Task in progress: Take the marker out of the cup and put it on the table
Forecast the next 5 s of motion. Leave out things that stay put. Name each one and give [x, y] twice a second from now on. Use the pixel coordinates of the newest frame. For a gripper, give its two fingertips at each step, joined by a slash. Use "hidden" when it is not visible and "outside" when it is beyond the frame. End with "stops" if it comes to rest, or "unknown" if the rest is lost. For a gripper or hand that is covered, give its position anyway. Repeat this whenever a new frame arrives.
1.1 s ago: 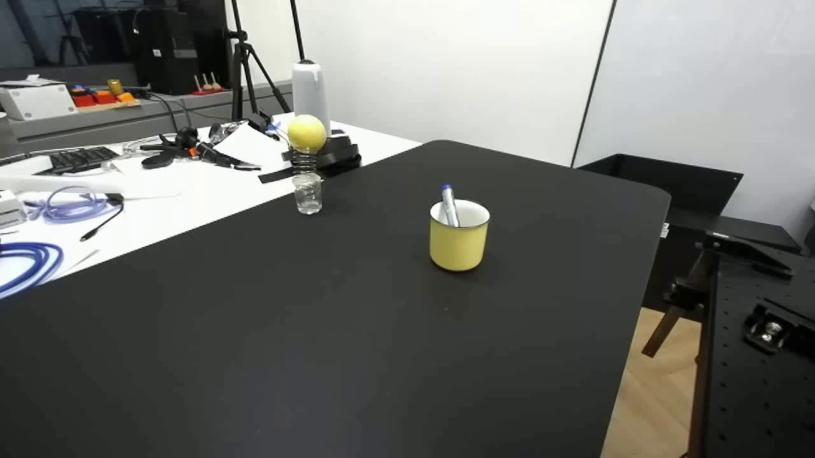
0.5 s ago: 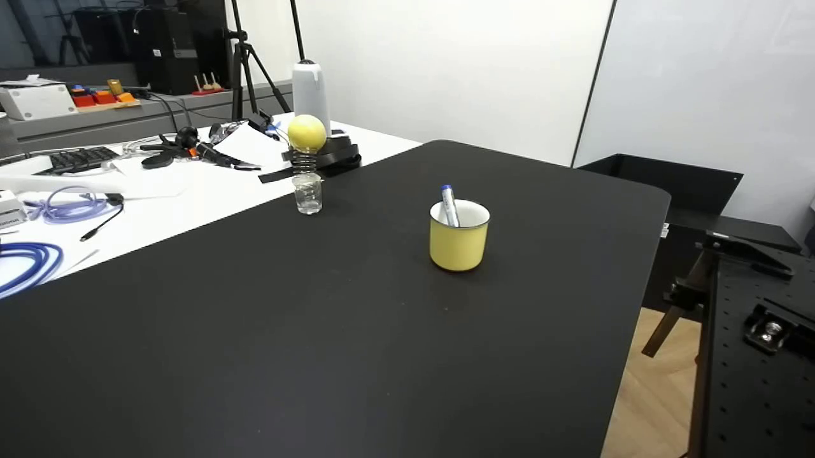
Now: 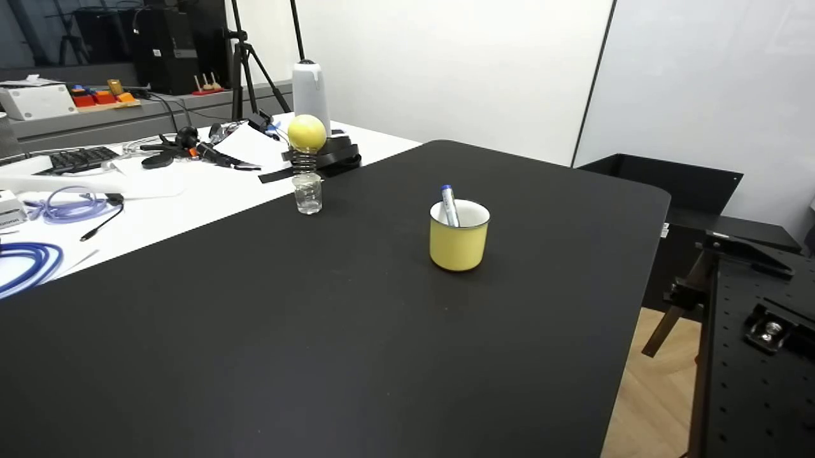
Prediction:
gripper: outside outside [461, 66]/[411, 64] [462, 73]/[413, 74] [487, 116]/[442, 122] [481, 152]/[436, 161] [465, 169]/[419, 177] [467, 186]/[424, 193] [460, 198]/[442, 201] [457, 195]/[453, 195] [469, 192]/[442, 195]

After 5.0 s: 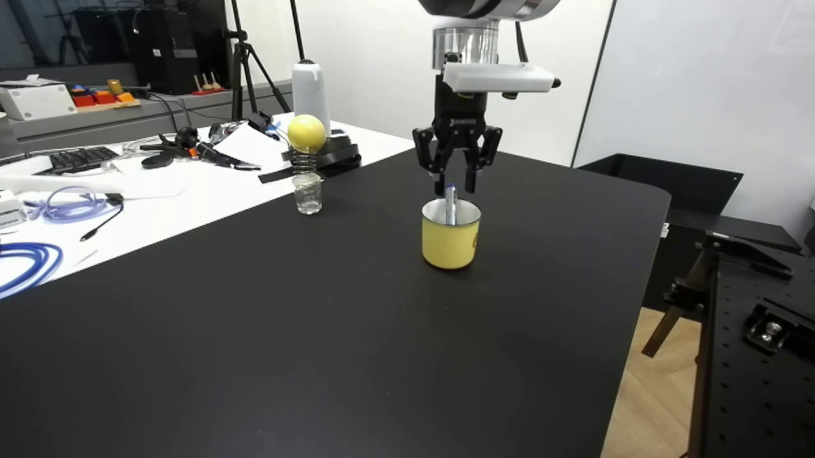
marker with blue cap: [451, 224] [451, 224] [453, 224] [461, 225] [455, 203] [441, 170] [427, 154] [415, 186] [403, 218] [416, 233] [434, 244]
gripper: [469, 192]/[442, 195] [480, 184]/[433, 189] [478, 192]/[449, 195] [471, 194]/[459, 195] [466, 185]/[454, 186] [451, 131]/[438, 131] [430, 116]/[416, 115] [404, 153]/[391, 153] [397, 187]/[385, 188] [414, 207]/[403, 210] [422, 217]/[412, 221]

